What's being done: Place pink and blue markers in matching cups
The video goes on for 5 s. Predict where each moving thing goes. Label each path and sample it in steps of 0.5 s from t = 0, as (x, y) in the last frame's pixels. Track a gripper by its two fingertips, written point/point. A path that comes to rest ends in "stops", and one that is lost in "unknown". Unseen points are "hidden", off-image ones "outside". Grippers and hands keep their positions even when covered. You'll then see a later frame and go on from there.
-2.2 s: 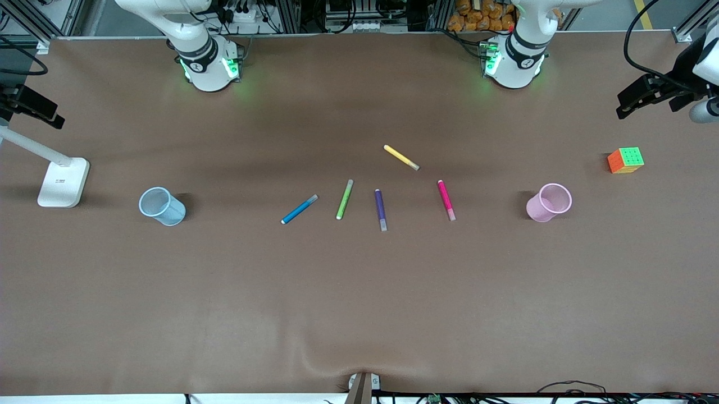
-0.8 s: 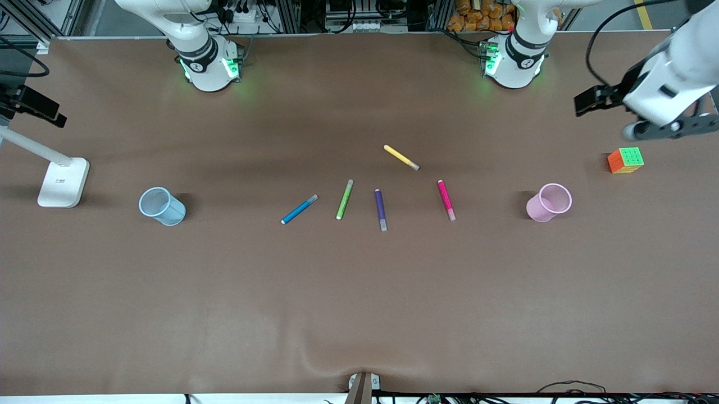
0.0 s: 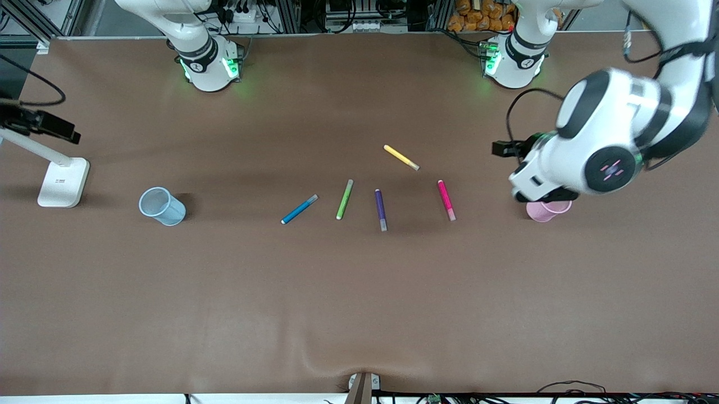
robot's left gripper: (502, 146)/(540, 144) (480, 160)/(516, 160) (477, 167)/(511, 166) (473, 175)/(507, 172) (469, 180)/(503, 176) (454, 187)/(487, 179) (454, 187)/(486, 179) (452, 193)/(484, 183) (461, 208)/(493, 195) (490, 215)/(524, 200) (507, 208)/(545, 192)
robot's right gripper: (32, 131)/(77, 139) (36, 141)/(81, 148) (61, 152)/(103, 158) (67, 146)/(108, 153) (75, 143)/(116, 151) (104, 157)/(144, 167) (131, 153)/(171, 166) (180, 144)/(213, 163) (226, 145)/(253, 170) (258, 151)/(282, 176) (281, 165)/(300, 190)

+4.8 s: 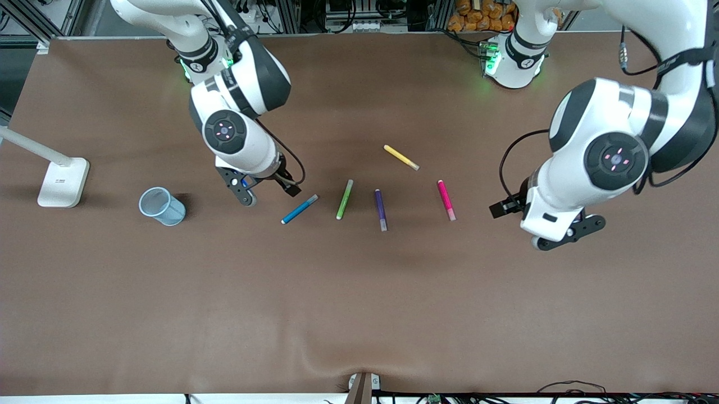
blue marker: (299, 210) (299, 210) (299, 210) (299, 210) (299, 210) (298, 209) (276, 208) (244, 210) (210, 211) (182, 204) (161, 190)
pink marker: (446, 200) (446, 200) (446, 200) (446, 200) (446, 200) (446, 200) (446, 200) (461, 203) (538, 199) (577, 201) (578, 202)
robot's left gripper: (501, 211)/(537, 196) (527, 200)/(566, 183) (512, 193)/(549, 178) (468, 195)/(501, 183) (441, 203)/(469, 192) (435, 207)/(458, 197) (443, 208)/(456, 204) (460, 212)/(465, 210) (549, 209)/(555, 206) (582, 208)/(587, 205) (582, 208)/(587, 206)
robot's right gripper: (274, 161)/(294, 187) (297, 170)/(314, 194) (307, 170)/(324, 193) (310, 187)/(322, 205) (312, 192)/(319, 202) (312, 194)/(316, 199) (294, 189)/(297, 193) (262, 186)/(267, 189) (223, 184)/(228, 187) (196, 165)/(201, 168) (168, 155)/(174, 158)

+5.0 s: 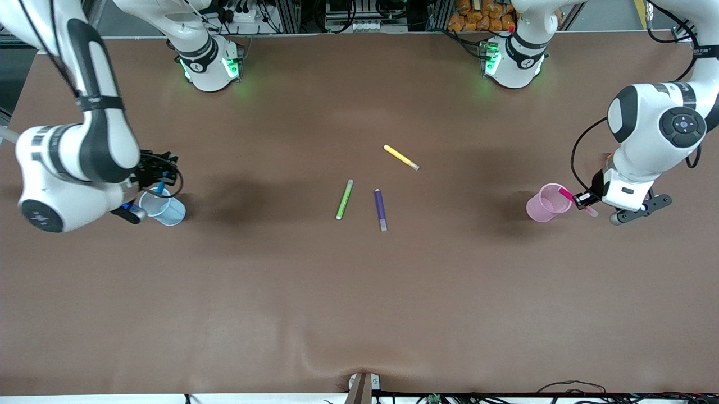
pink marker: (579, 202) (570, 203) (562, 204) (556, 205) stops
robot's left gripper: (581, 208)/(587, 206) (575, 209)/(584, 206) (563, 207)/(595, 197) (590, 187)/(634, 180) (624, 167)/(673, 159) (634, 153)/(685, 145) (605, 129)/(655, 124) (605, 116)/(654, 110) (609, 122)/(658, 115) stops
robot's right gripper: (171, 155)/(176, 158) (155, 161)/(160, 164) (161, 170)/(165, 173) (153, 177)/(167, 187) (131, 180)/(158, 195) (118, 199)/(147, 210) (81, 183)/(116, 191) (23, 145)/(63, 156) (29, 128)/(69, 138) (31, 117)/(74, 121) (20, 124)/(67, 127)

